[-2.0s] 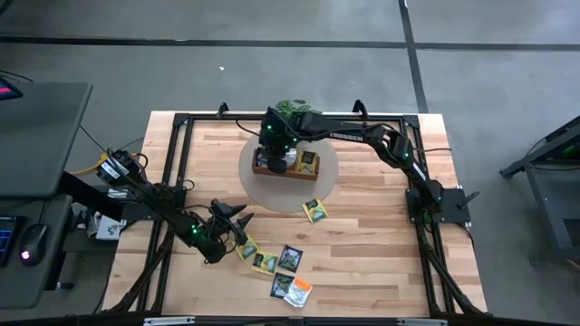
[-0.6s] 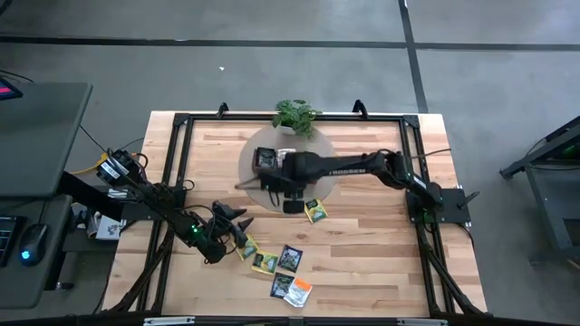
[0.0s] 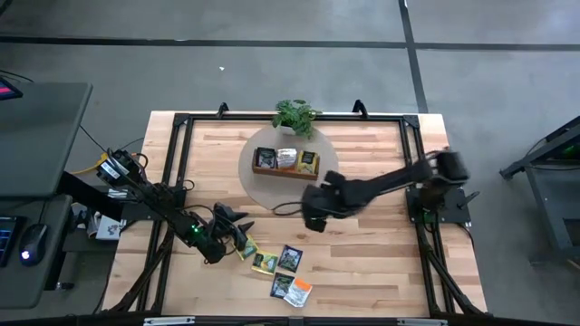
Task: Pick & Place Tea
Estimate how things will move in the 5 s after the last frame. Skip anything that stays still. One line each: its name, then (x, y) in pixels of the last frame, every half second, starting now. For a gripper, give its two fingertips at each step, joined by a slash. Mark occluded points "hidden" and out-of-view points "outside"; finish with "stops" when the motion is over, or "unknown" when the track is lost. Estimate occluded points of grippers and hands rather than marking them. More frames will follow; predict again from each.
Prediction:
yellow tea packet: hidden (314, 211) (314, 211) (314, 211) (314, 210) (315, 210) (319, 230) (317, 237) stops
robot's left gripper: (249, 214)/(254, 222) (268, 207)/(273, 216) (292, 203)/(296, 212) (310, 211)/(314, 220) (315, 210)/(320, 218) (312, 211)/(313, 214) (309, 236)/(309, 236) stops
robot's right gripper: (313, 202)/(316, 195) (322, 209)/(324, 206) (320, 213)/(320, 213) (324, 210)/(324, 210) (330, 197)/(330, 197) (332, 192)/(332, 192) (329, 206)/(331, 203) (328, 222)/(331, 217) (323, 230)/(327, 224) (321, 242)/(325, 236) (322, 245)/(325, 241)

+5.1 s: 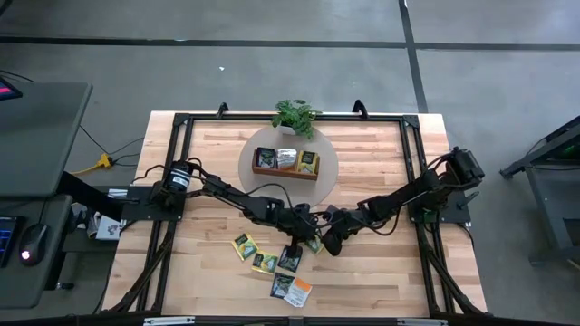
yellow tea packet: (314, 241) (314, 241) (314, 241) (316, 240) hidden hidden hidden (304, 161) stops
robot's left gripper: (307, 239)/(307, 239) (307, 239)/(307, 239) (305, 234)/(305, 234) (295, 229)/(295, 229) (282, 226)/(282, 226) (265, 222)/(265, 222) (258, 216)/(258, 216) stops
robot's right gripper: (323, 244)/(325, 241) (325, 241)/(325, 241) (326, 240)/(326, 240) (325, 238)/(325, 238) (329, 217)/(329, 217) (316, 177)/(316, 177) (313, 157)/(313, 157) (313, 162)/(313, 162) (313, 162)/(313, 162) (314, 163)/(314, 157) (311, 160)/(311, 152)

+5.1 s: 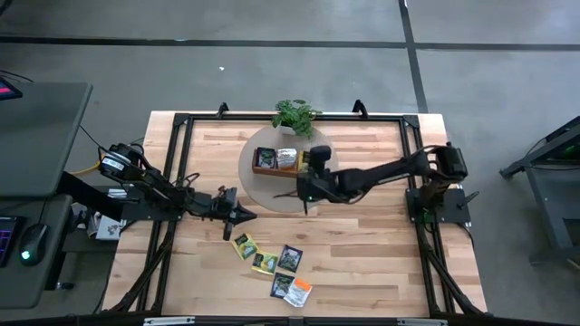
robot's left gripper: (257, 217)/(257, 217) (253, 224)/(253, 224) (251, 226)/(251, 226) (252, 226)/(252, 226) (255, 231)/(255, 231) (246, 227)/(246, 227) (241, 225)/(241, 225) (240, 229)/(240, 229) (238, 233)/(238, 233) (237, 236)/(237, 237) (236, 231)/(239, 237)
robot's right gripper: (308, 166)/(308, 158) (276, 218)/(278, 210) (252, 245)/(252, 245) (264, 256)/(264, 256) (266, 260)/(266, 260) (250, 256)/(250, 256) (248, 253)/(248, 253) (252, 251)/(252, 251) (257, 253)/(257, 253) (259, 255)/(259, 255) (262, 258)/(262, 258)

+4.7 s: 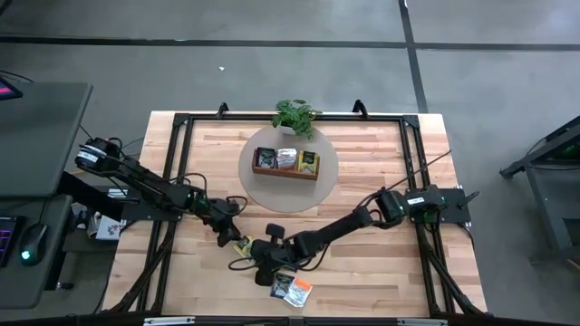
yellow tea packet: (246, 247) (246, 248) (246, 248) (247, 247) (247, 245) (247, 242) (251, 239) (256, 237) (264, 225) (271, 215) hidden
robot's left gripper: (237, 234)/(238, 239) (237, 229)/(240, 234) (239, 235)/(242, 239) (239, 243)/(242, 247) (240, 241)/(244, 245) (240, 244)/(240, 245) (241, 244)/(241, 244) (244, 244)/(244, 244) (253, 224)/(253, 224) (271, 212)/(271, 212) (285, 208)/(285, 208)
robot's right gripper: (261, 256)/(261, 256) (262, 258)/(262, 258) (261, 255)/(261, 255) (258, 249)/(258, 249) (258, 246)/(258, 246) (258, 246)/(258, 246) (257, 244)/(257, 243) (275, 231)/(277, 227) (304, 217)/(305, 214) (317, 206)/(319, 202) (302, 212)/(305, 202)

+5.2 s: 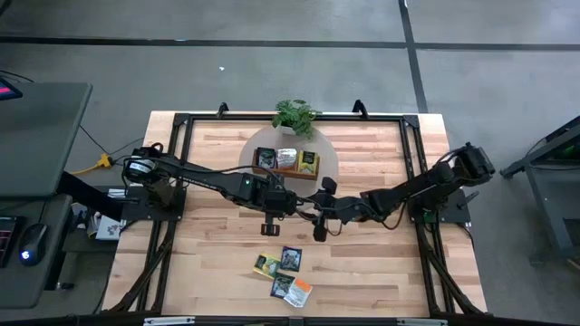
yellow tea packet: hidden hidden hidden hidden (304, 198) (309, 180) (309, 164) stops
robot's left gripper: (284, 207)/(284, 207) (282, 207)/(282, 207) (282, 207)/(282, 207) (282, 210)/(282, 210) (277, 200)/(276, 210) (269, 206)/(269, 216) (274, 207)/(274, 217) (272, 210)/(270, 220) stops
robot's right gripper: (296, 212)/(299, 201) (288, 214)/(291, 203) (289, 211)/(290, 205) (290, 208)/(290, 208) (300, 201)/(300, 201) (312, 181)/(312, 181) (311, 159)/(311, 159) (304, 160)/(304, 160) (306, 159)/(306, 158) (304, 160)/(307, 155) (310, 172)/(312, 166)

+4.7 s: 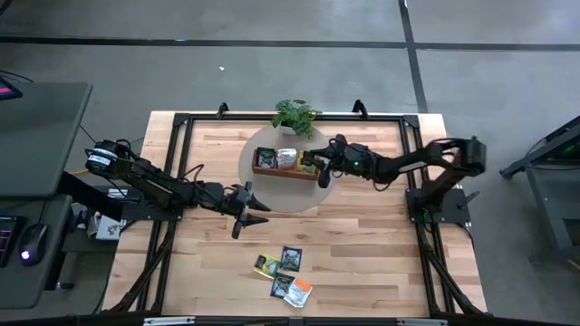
dark blue tea packet: (291, 259) (291, 259) (291, 259) (291, 259) (291, 259) (291, 259) (291, 259) (291, 260) (292, 260) (291, 260) (286, 236)
robot's left gripper: (271, 212)/(269, 221) (270, 213)/(269, 222) (268, 225)/(267, 233) (268, 229)/(267, 238) (266, 228)/(266, 237) (275, 238)/(276, 247) (280, 241)/(280, 250) stops
robot's right gripper: (306, 159)/(309, 153) (310, 188)/(310, 186) (312, 227)/(312, 227) (296, 249)/(296, 249) (297, 256)/(297, 256) (293, 255)/(293, 255) (286, 255)/(286, 255) (284, 249)/(284, 249) (284, 249)/(284, 249) (289, 247)/(289, 247) (294, 224)/(294, 224)

